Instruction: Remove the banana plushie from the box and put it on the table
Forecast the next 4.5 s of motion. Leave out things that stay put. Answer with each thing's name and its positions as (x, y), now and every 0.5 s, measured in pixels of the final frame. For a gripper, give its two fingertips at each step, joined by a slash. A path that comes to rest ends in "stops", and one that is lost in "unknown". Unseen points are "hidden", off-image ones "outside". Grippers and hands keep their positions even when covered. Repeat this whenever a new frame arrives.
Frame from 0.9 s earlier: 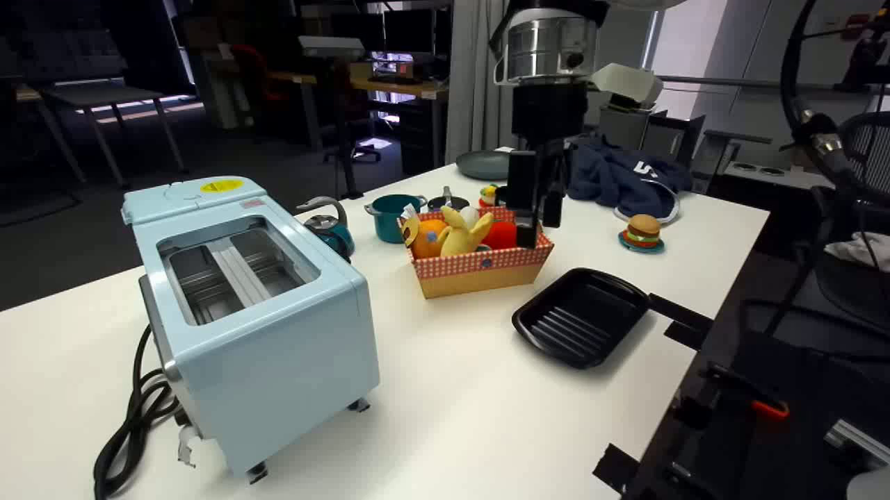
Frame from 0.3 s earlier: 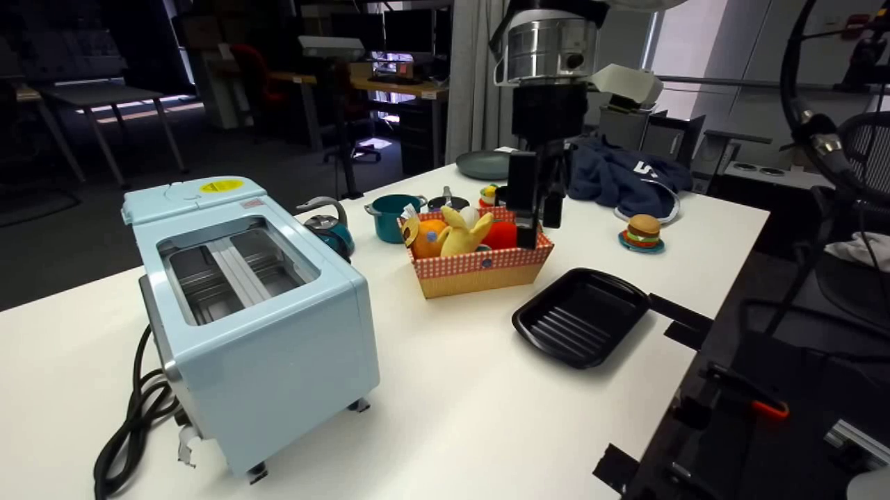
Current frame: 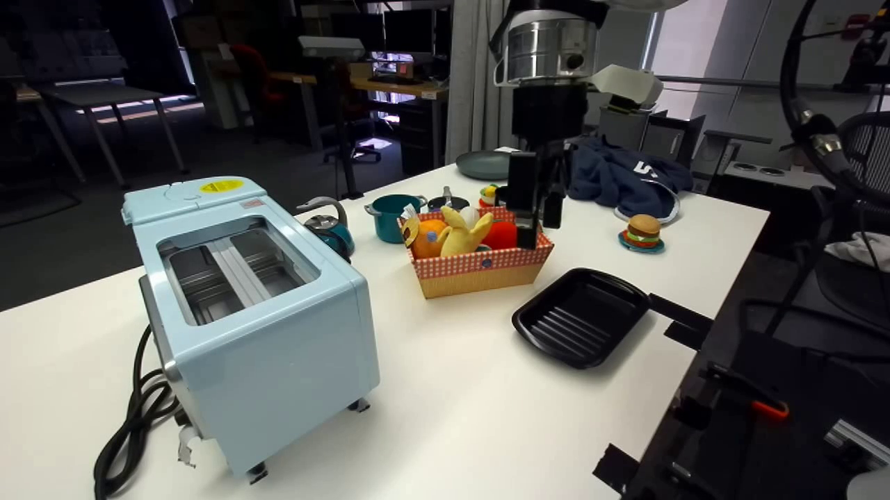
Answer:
yellow banana plushie: (462, 237) (462, 237) (462, 237) (457, 239) (446, 240) (424, 228) (403, 215) (390, 218) (416, 280) (441, 328)
gripper: (551, 226)/(529, 246) (523, 188)/(497, 206) (503, 189)/(466, 201) (472, 229)/(430, 238) (462, 232)/(441, 238) (459, 224)/(458, 225) (436, 205)/(435, 205) (393, 193)/(393, 193) (428, 258)/(427, 258) (446, 265)/(437, 277)

